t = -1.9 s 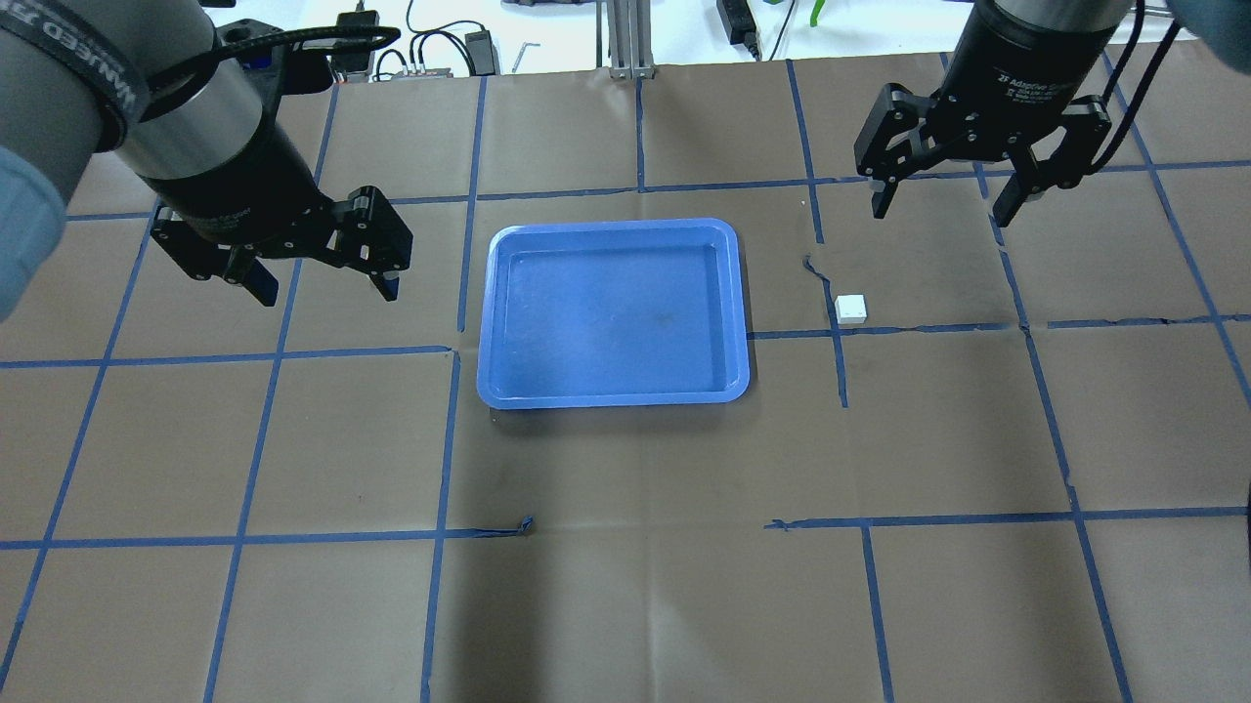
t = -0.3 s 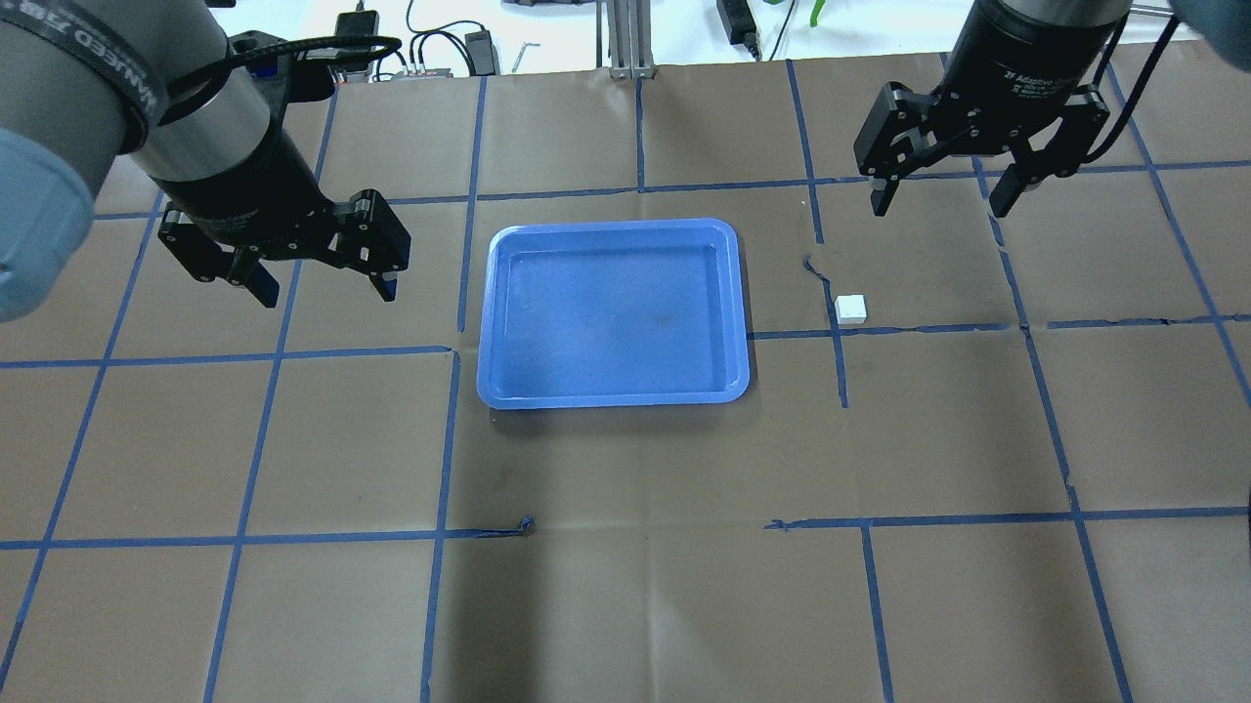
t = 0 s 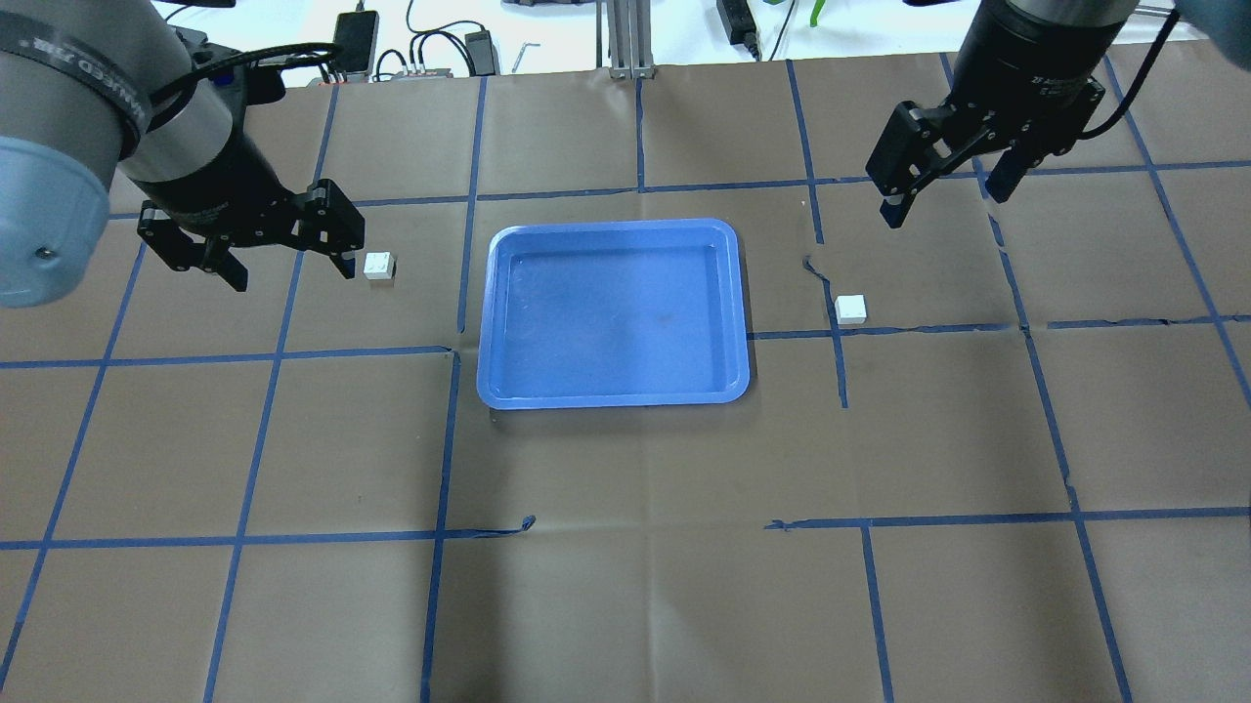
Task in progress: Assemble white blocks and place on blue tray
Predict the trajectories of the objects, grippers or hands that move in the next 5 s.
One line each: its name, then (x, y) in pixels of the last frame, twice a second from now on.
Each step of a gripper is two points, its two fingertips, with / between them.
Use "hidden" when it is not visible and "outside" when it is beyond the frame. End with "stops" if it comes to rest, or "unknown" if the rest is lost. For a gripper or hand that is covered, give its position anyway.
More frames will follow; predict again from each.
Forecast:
white block: (379, 266) (379, 266) (379, 266) (379, 266) (379, 266) (377, 264) (413, 254) (505, 262) (590, 305) (605, 327) (609, 332)
robot's left gripper: (252, 282)/(349, 270) (269, 261)/(347, 254) (317, 263)/(383, 259) (335, 265)/(397, 264) (351, 266)/(400, 265) (366, 266)/(388, 266) (391, 254)/(414, 259) (503, 252)/(522, 267) (586, 291)/(594, 314) (599, 313)/(603, 336) (610, 324)/(614, 346)
robot's right gripper: (892, 219)/(988, 197) (913, 221)/(960, 157) (985, 208)/(976, 132) (1008, 239)/(986, 169) (941, 279)/(925, 214) (902, 316)/(887, 253) (887, 335)/(871, 275) (874, 345)/(857, 286) (870, 339)/(855, 283) (859, 322)/(853, 299) (862, 311)/(856, 289)

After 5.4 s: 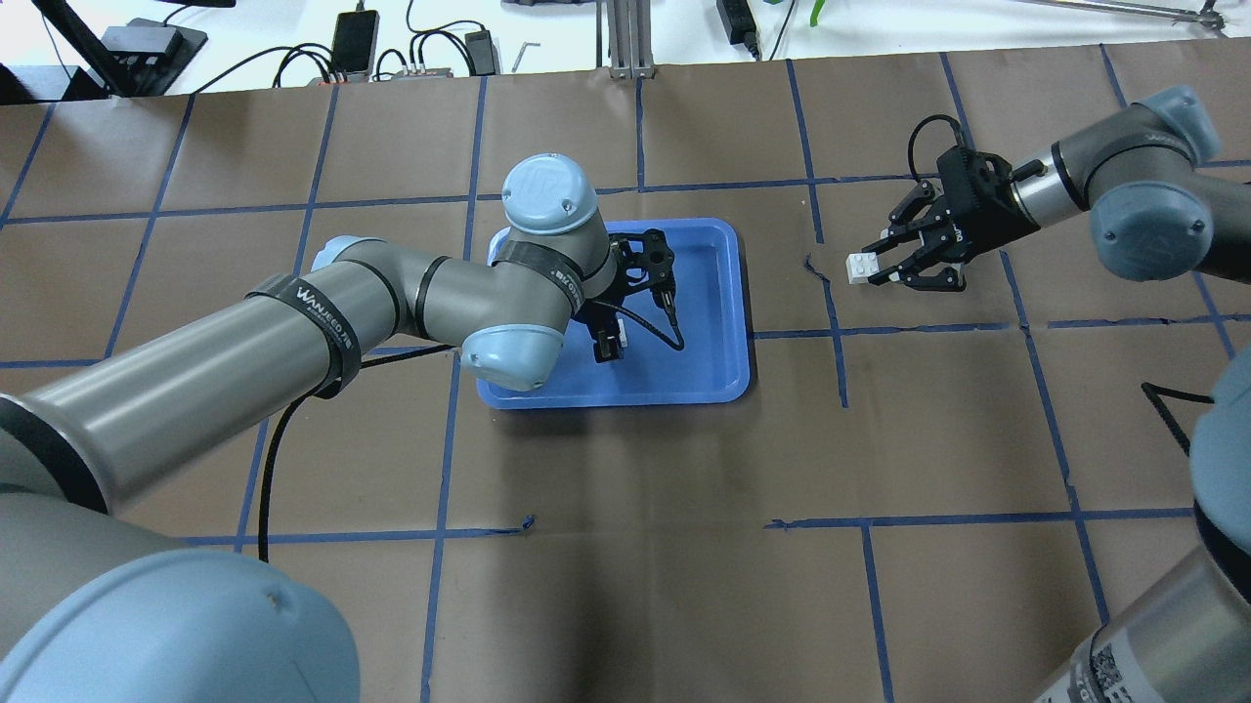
white block: (862, 268) (866, 246) (816, 249) (750, 252) (713, 268) (677, 285) (649, 303) (643, 320) (636, 329) stops
robot's left gripper: (610, 324)/(615, 351) (606, 301)/(615, 354) (596, 265)/(608, 328) (538, 230)/(554, 295) (384, 220)/(429, 281) (286, 228)/(374, 260) (261, 230)/(362, 244) (247, 226)/(354, 228) stops
robot's right gripper: (871, 280)/(867, 257) (874, 261)/(870, 236) (818, 263)/(813, 238) (757, 266)/(755, 242) (719, 274)/(719, 250) (663, 292)/(665, 268) (655, 315)/(658, 292) (649, 334)/(651, 311) (642, 341)/(644, 318) stops

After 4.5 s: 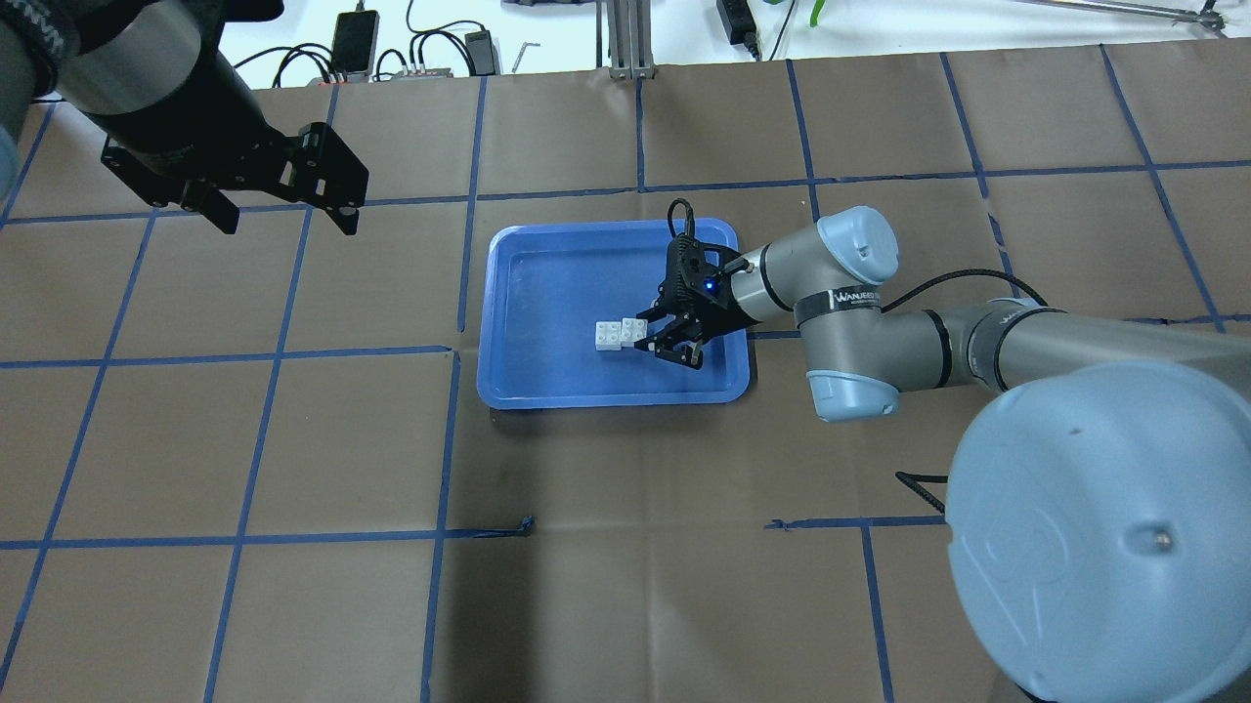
robot's right gripper: (640, 344)/(642, 321) (640, 347)/(642, 324) (640, 346)/(641, 323) (640, 349)/(642, 318) (639, 350)/(642, 316) (639, 347)/(641, 314) (639, 347)/(641, 313) (640, 352)/(642, 311) (641, 349)/(647, 301) (654, 314)/(668, 257) (716, 256)/(737, 201)

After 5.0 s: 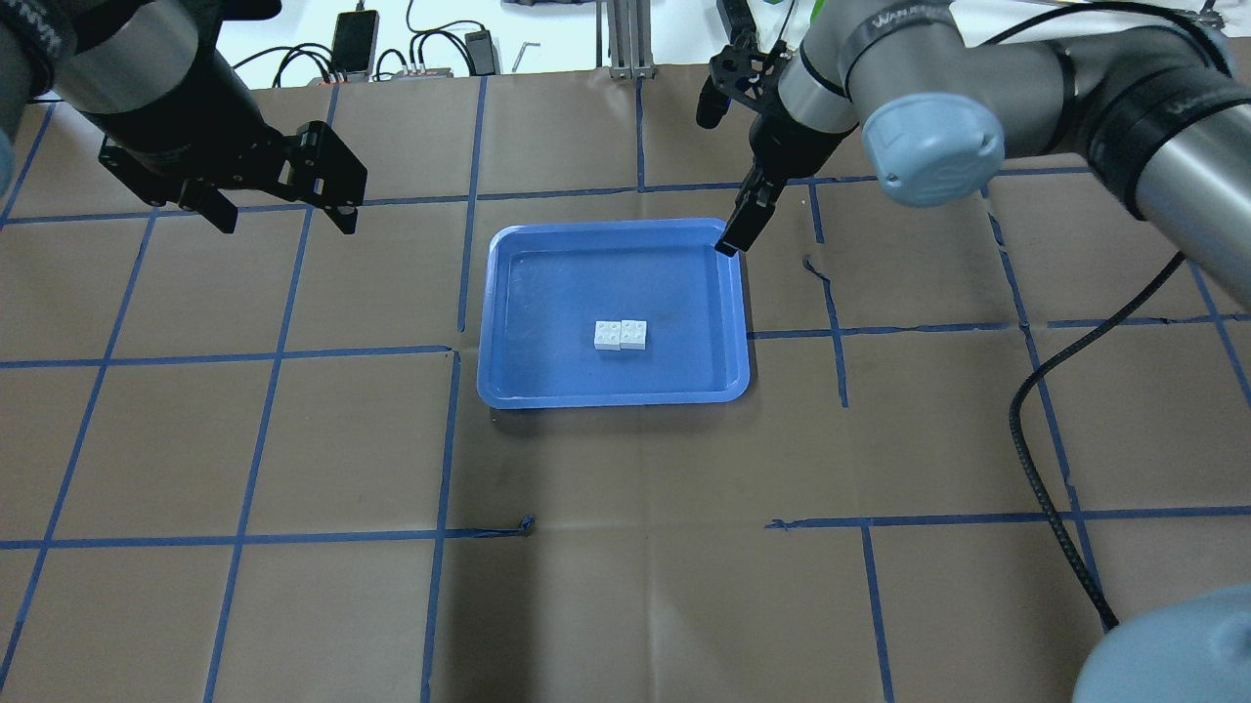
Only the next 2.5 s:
robot's right gripper: (722, 251)/(746, 197) (779, 206)/(843, 169) (835, 175)/(931, 164) (858, 157)/(968, 159) (872, 194)/(985, 196) (901, 198)/(1015, 196)

